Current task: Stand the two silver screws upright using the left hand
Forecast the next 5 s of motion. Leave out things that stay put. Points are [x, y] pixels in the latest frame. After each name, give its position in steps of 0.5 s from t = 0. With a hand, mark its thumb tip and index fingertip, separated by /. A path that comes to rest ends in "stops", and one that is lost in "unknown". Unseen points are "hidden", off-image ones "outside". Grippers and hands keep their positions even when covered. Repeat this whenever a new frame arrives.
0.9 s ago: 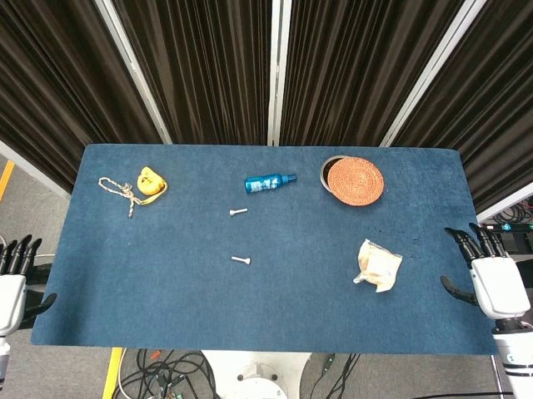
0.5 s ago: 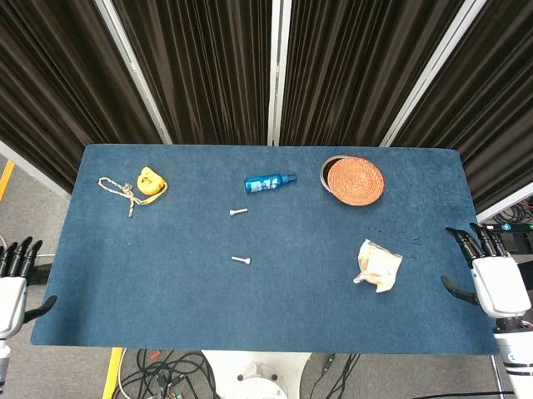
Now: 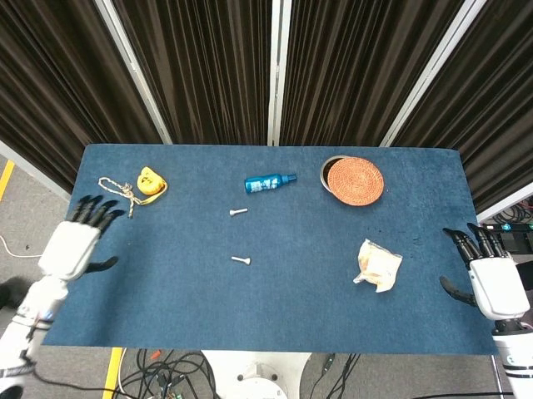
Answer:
silver screw: [238, 212] [238, 212] [238, 212] [239, 214] [239, 217] [238, 219] [239, 218] [243, 219] [250, 219] stops
left robot hand: [117, 259]/[124, 212] [199, 224]/[212, 193] [225, 226]/[228, 201] [245, 228]/[242, 209] [248, 229]/[246, 216] [243, 226]/[245, 217] [244, 223]/[246, 217] [248, 223]/[248, 216] [252, 222]/[250, 213] stops
right robot hand: [441, 278]/[443, 229] [447, 278]/[451, 229] [451, 278]/[456, 228] [455, 278]/[460, 228] stops

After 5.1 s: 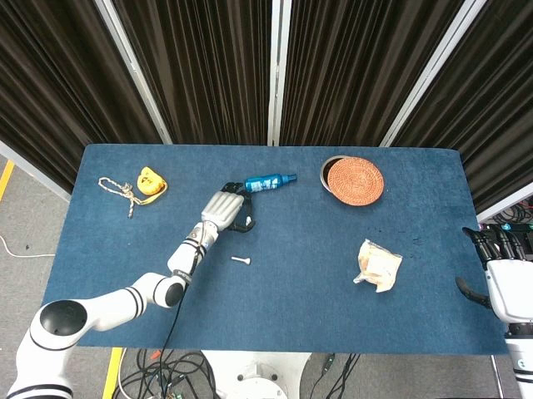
silver screw: [242, 260] [242, 260] [242, 260] [242, 260] [242, 260] [242, 260] [234, 256] [226, 250] stops
left robot hand: [254, 222]/[250, 215] [237, 229]/[237, 213] [228, 265]/[232, 245] [231, 263]/[236, 253] [233, 263]/[236, 254] [234, 262]/[236, 255] [228, 257]/[230, 249] [222, 252]/[225, 243] [222, 250]/[225, 241] stops

